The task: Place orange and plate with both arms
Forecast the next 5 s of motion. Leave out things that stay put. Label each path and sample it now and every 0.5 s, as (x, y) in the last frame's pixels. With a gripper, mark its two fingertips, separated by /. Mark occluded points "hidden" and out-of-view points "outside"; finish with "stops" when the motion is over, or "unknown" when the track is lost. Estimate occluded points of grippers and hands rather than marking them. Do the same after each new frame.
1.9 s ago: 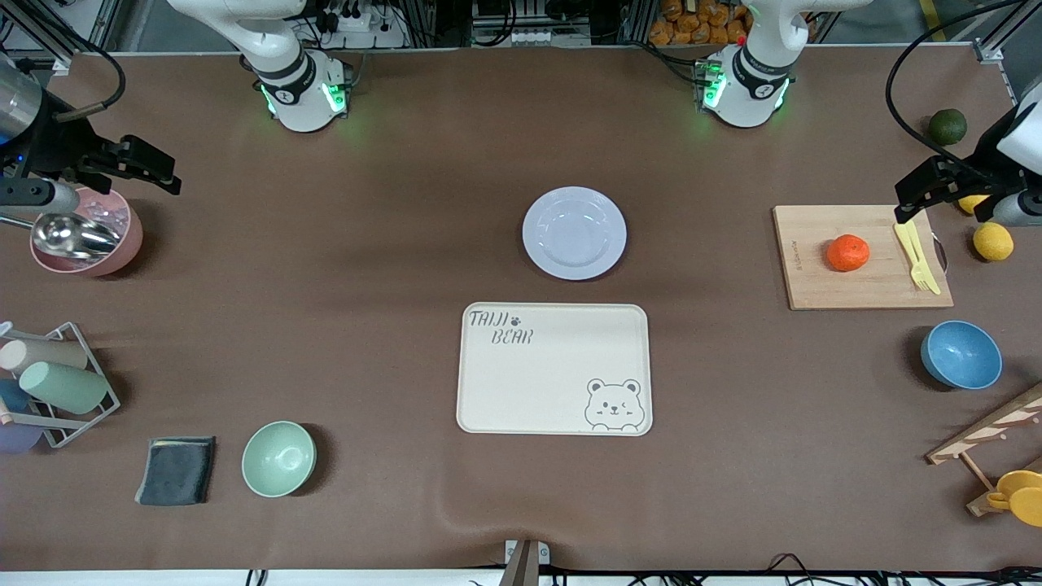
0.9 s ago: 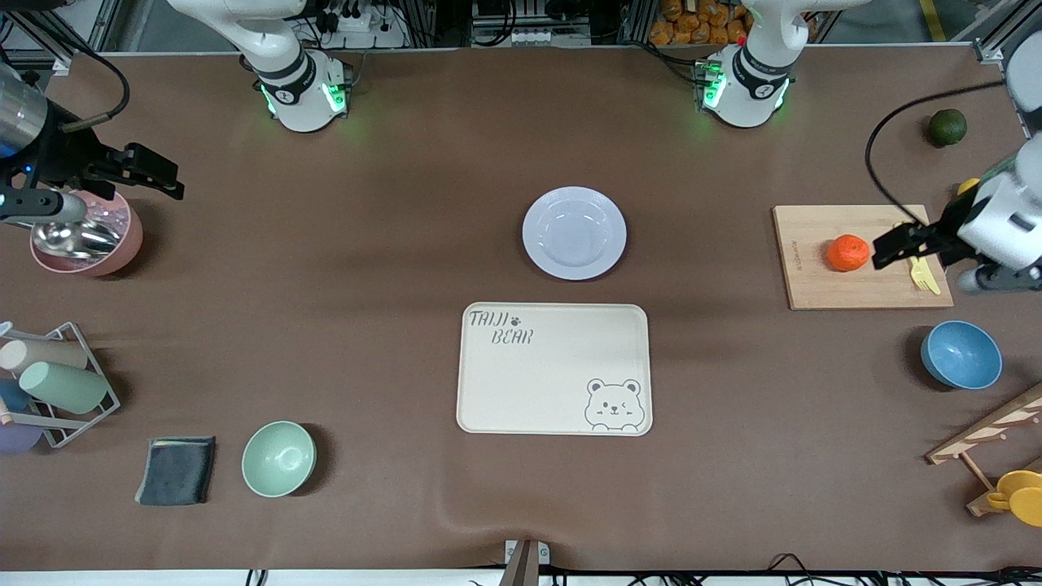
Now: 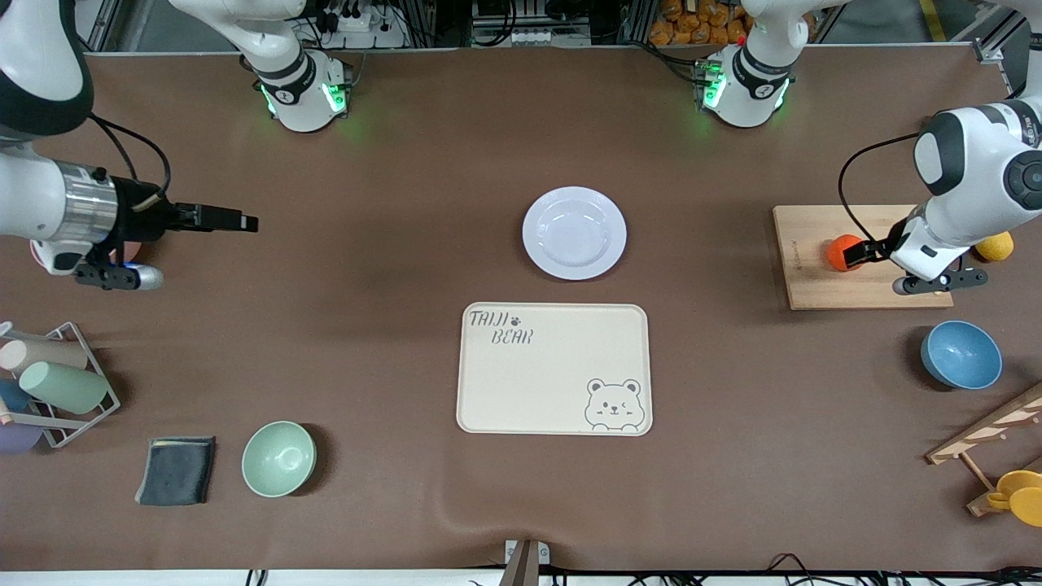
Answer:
orange: (847, 252) (847, 252) (847, 252) (846, 253) (839, 266) (832, 279) hidden hidden hidden hidden hidden
robot's left gripper: (850, 264)/(897, 258) (837, 262)/(880, 255) (830, 261)/(872, 255) (835, 260)/(877, 255) (832, 257)/(868, 252) (823, 276)/(855, 274) (763, 304)/(798, 302) (624, 272)/(658, 266) (557, 249)/(587, 239) (539, 243)/(567, 232) (540, 254)/(576, 238)
robot's right gripper: (217, 224)/(257, 225) (260, 237)/(292, 241) (300, 241)/(327, 249) (338, 245)/(364, 249) (357, 243)/(380, 246) (363, 245)/(385, 248) (374, 245)/(395, 247) (382, 245)/(401, 246) (405, 242)/(422, 241) (446, 239)/(463, 235) (451, 240)/(468, 237)

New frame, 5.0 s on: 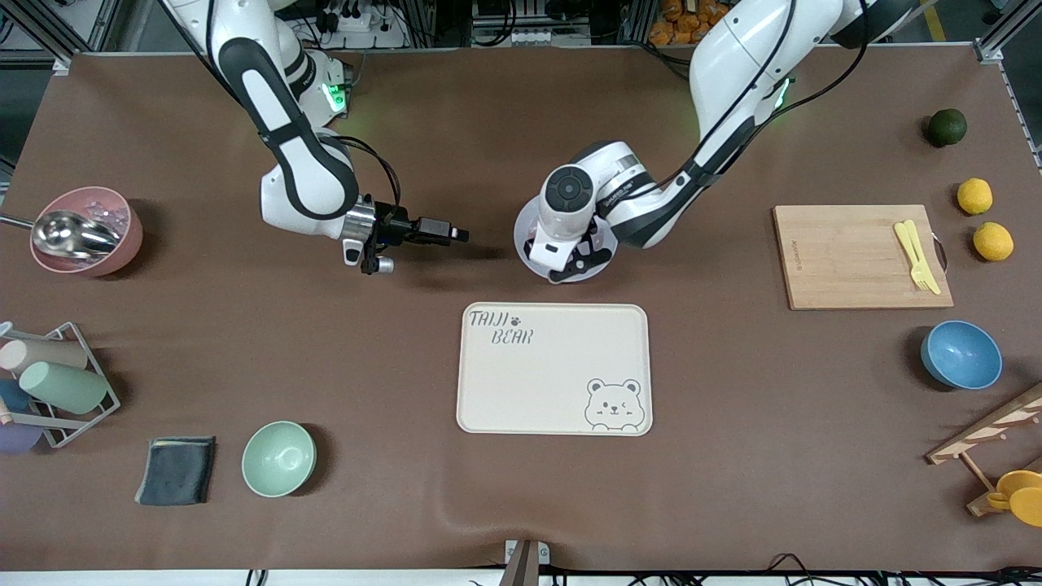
orange: hidden (552, 243) (552, 243) (552, 243) (556, 243) (562, 245) (568, 247) (573, 261) (577, 279) (573, 307) (558, 347)
white plate: (565, 234) (565, 234) (565, 234) (565, 234) (569, 234) (572, 235) (576, 236) (578, 248) (581, 263) (576, 290) (562, 330)
robot's left gripper: (540, 253)/(576, 238) (566, 280)/(606, 259) (652, 307)/(698, 279) (716, 318)/(770, 296) (844, 277)/(907, 265) (896, 250)/(965, 243) stops
robot's right gripper: (451, 240)/(468, 237) (468, 234)/(484, 231) (492, 234)/(505, 230) (507, 240)/(520, 237) (519, 238)/(531, 234) (523, 236)/(534, 234) (533, 232)/(535, 231) (540, 234)/(542, 233) (548, 237)/(549, 237) (531, 284)/(532, 284) (519, 328)/(520, 328)

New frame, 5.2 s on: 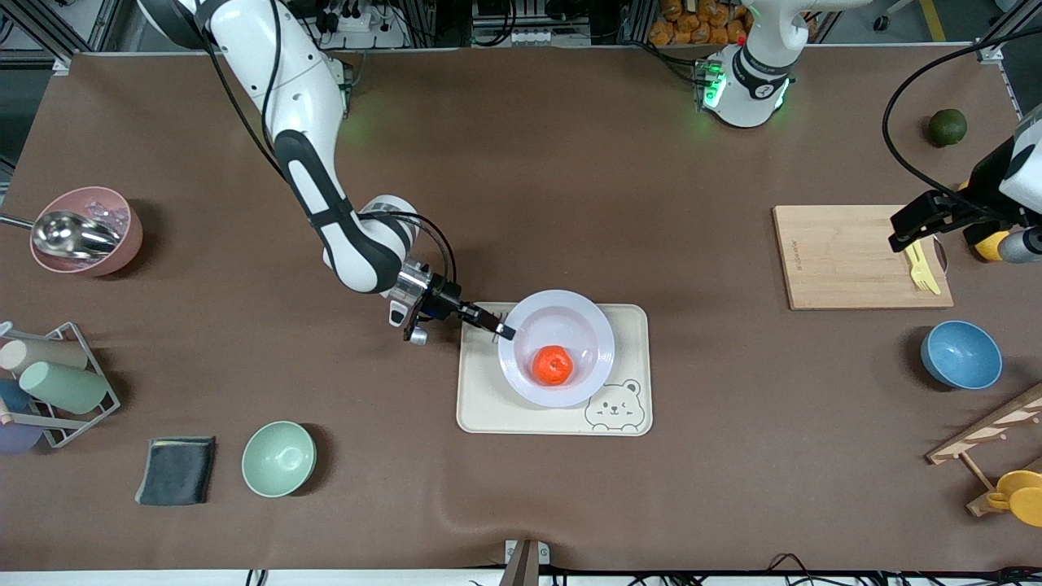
robot's right gripper: (514, 335)/(515, 335) (513, 343)/(513, 343) (510, 348)/(511, 348) (509, 350)/(513, 351) (503, 351)/(508, 352) (491, 352)/(497, 355) (484, 349)/(493, 356) (452, 346)/(469, 360) (384, 331)/(411, 342) (318, 315)/(347, 325) (285, 303)/(315, 312)

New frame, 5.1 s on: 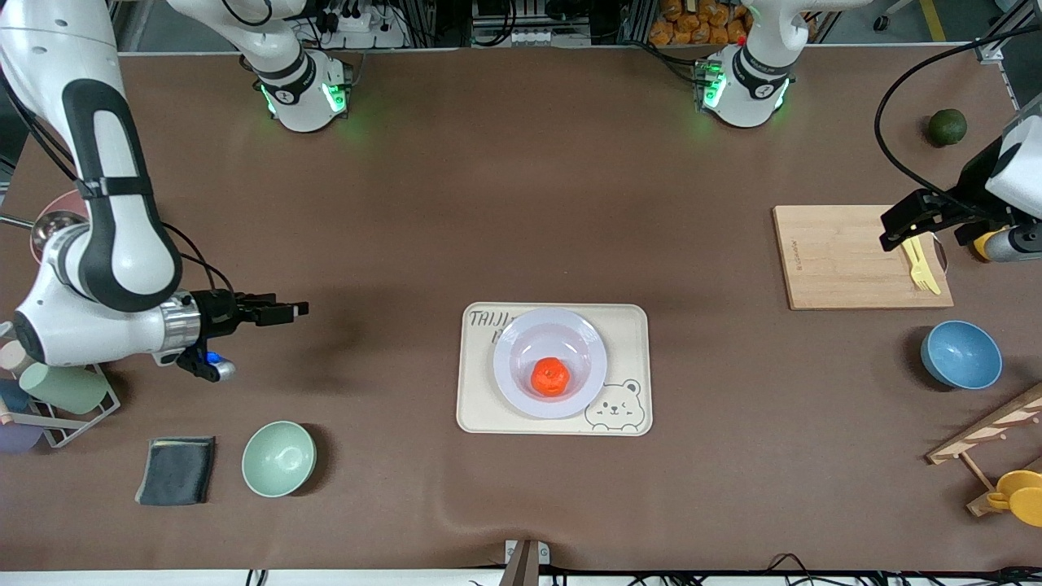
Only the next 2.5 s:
robot's left gripper: (887, 245)/(955, 239) (888, 245)/(957, 239) (889, 246)/(958, 239) (890, 245)/(959, 239) (894, 239)/(964, 233) (900, 220)/(973, 217)
robot's right gripper: (276, 298)/(306, 307) (232, 276)/(269, 279) (159, 229)/(206, 228) (117, 206)/(174, 204) (105, 216)/(164, 215) (99, 217)/(162, 217)

